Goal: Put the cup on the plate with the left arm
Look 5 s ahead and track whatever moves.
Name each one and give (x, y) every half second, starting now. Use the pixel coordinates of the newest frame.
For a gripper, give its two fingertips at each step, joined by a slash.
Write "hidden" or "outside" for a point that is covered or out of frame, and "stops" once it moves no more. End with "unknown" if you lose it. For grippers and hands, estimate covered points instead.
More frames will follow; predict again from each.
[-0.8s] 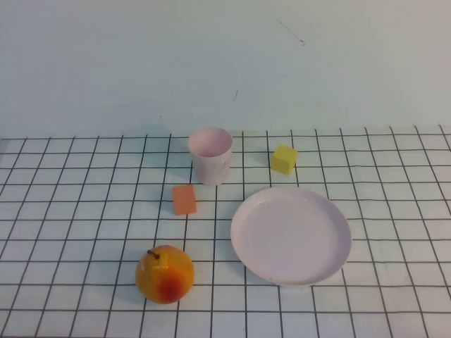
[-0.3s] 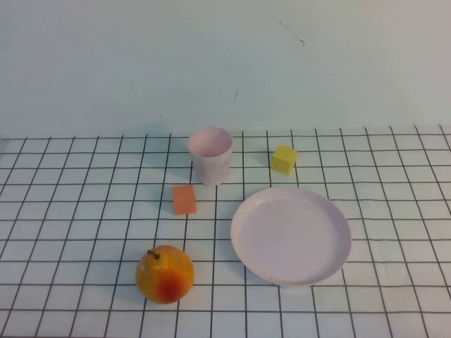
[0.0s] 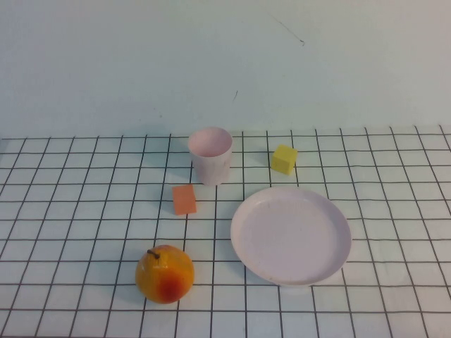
pink cup: (211, 156) (211, 156) (211, 156) (211, 156) (211, 156) (211, 156) (211, 156) (211, 156) (209, 159) (241, 154) (279, 174)
robot's left gripper: outside outside outside outside outside (65, 126)/(65, 126) (163, 100)/(171, 101) (182, 119)/(210, 124) (188, 154)/(201, 157) (213, 131)/(214, 131) (274, 186)/(275, 186)

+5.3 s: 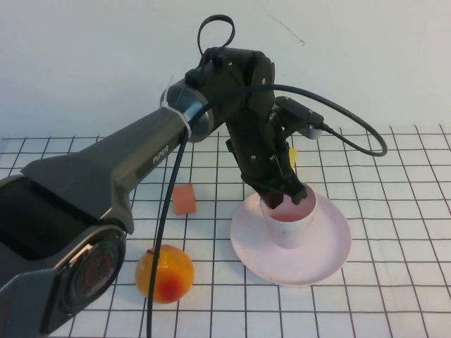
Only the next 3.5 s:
pink cup: (288, 215) (288, 223) (287, 231) (291, 234) stops
robot's left gripper: (274, 200)/(274, 201) (276, 207)/(287, 216) (246, 127)/(258, 137) outside outside (128, 77)/(128, 77) (137, 120)/(138, 120) (32, 106)/(33, 106)

